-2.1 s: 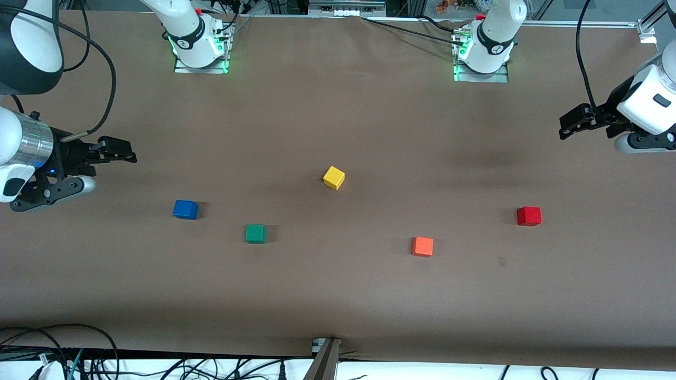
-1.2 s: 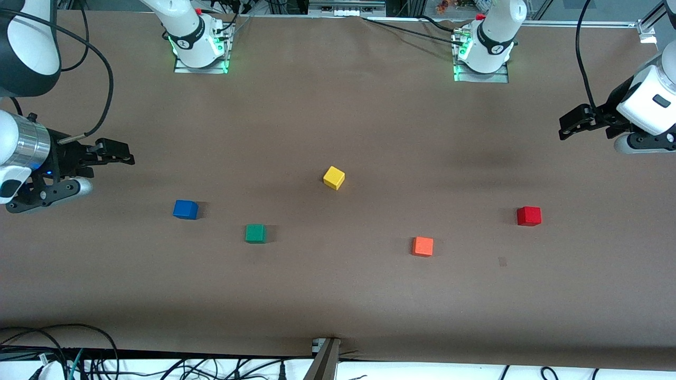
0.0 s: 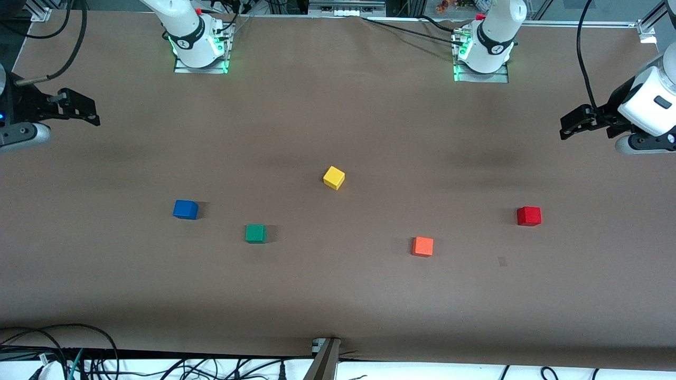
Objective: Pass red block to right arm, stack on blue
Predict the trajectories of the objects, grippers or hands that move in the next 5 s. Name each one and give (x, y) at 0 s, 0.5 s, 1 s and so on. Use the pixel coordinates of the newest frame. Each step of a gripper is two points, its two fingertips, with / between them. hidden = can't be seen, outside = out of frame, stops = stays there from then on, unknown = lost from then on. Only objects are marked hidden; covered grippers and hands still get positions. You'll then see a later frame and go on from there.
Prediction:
robot's left gripper: (563, 134)/(605, 133) (564, 135)/(606, 134) (564, 135)/(606, 134) (570, 136)/(613, 134) (612, 119)/(661, 113) (638, 114)/outside outside outside outside (639, 189)/(648, 219) (585, 197)/(590, 225)

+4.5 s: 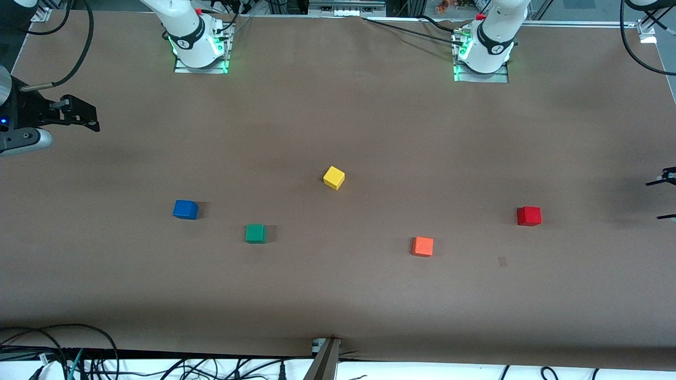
red block: (529, 216) (529, 216) (529, 216) (529, 216) (529, 216) (529, 216) (529, 216) (529, 216) (528, 216) (510, 219) (456, 223)
robot's left gripper: (644, 188)/(655, 218) (589, 197)/(594, 225) (556, 197)/(559, 224) (543, 199)/(546, 226) (542, 202)/(547, 230) (535, 203)/(539, 230) (530, 204)/(535, 231) (530, 205)/(534, 230) (527, 210)/(530, 226) (510, 214)/(513, 231) (456, 216)/(455, 234)
robot's right gripper: (51, 137)/(96, 128) (52, 138)/(96, 129) (53, 139)/(97, 130) (54, 141)/(98, 132) (54, 141)/(98, 132) (53, 141)/(96, 132) (53, 141)/(97, 132) (55, 145)/(99, 136) (58, 150)/(101, 141) (71, 159)/(112, 151) (137, 168)/(163, 157)

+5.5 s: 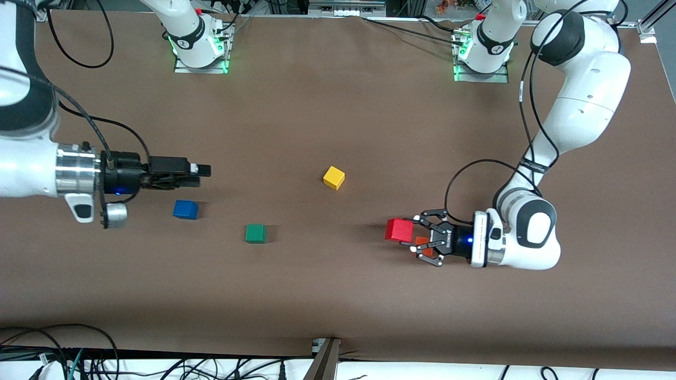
red block: (399, 230) (350, 220) (331, 215) (312, 209) (306, 208) (306, 208) (299, 209) (241, 211) (172, 210) (167, 206) (171, 203)
robot's left gripper: (402, 221)/(400, 242) (350, 209)/(347, 232) (309, 196)/(308, 219) (309, 195)/(308, 219) (308, 195)/(307, 219) (307, 196)/(307, 219) (318, 192)/(317, 231) (366, 205)/(364, 243) (453, 198)/(447, 233) (523, 182)/(518, 216) (589, 158)/(601, 193)
robot's right gripper: (199, 181)/(209, 171) (243, 204)/(242, 196) (282, 207)/(287, 200) (293, 209)/(298, 204) (304, 209)/(310, 206) (307, 208)/(311, 207) (303, 210)/(307, 208) (238, 213)/(250, 209) (161, 216)/(179, 211) (158, 210)/(175, 207) (165, 203)/(183, 202)

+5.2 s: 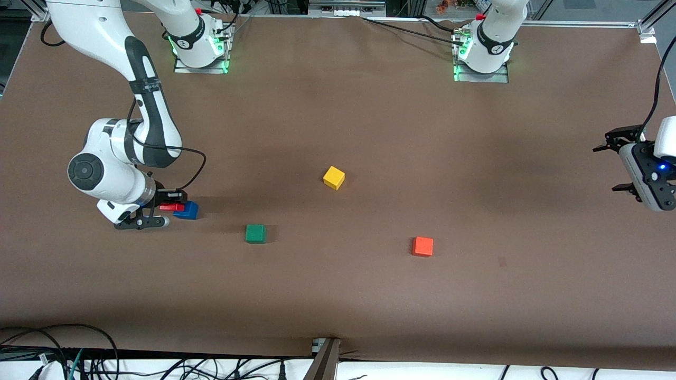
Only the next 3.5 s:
robot's left gripper: (596, 151)/(613, 186) (575, 135)/(608, 164) (579, 118)/(629, 133) (585, 125)/(630, 133) (589, 130)/(632, 135) (583, 129)/(627, 135) (588, 130)/(631, 136) (595, 132)/(638, 137)
robot's right gripper: (164, 203)/(182, 202) (169, 203)/(186, 202) (170, 204)/(187, 203) (161, 208)/(182, 207) (133, 207)/(166, 206) (108, 185)/(145, 182) (90, 154)/(129, 150) (57, 112)/(102, 106)

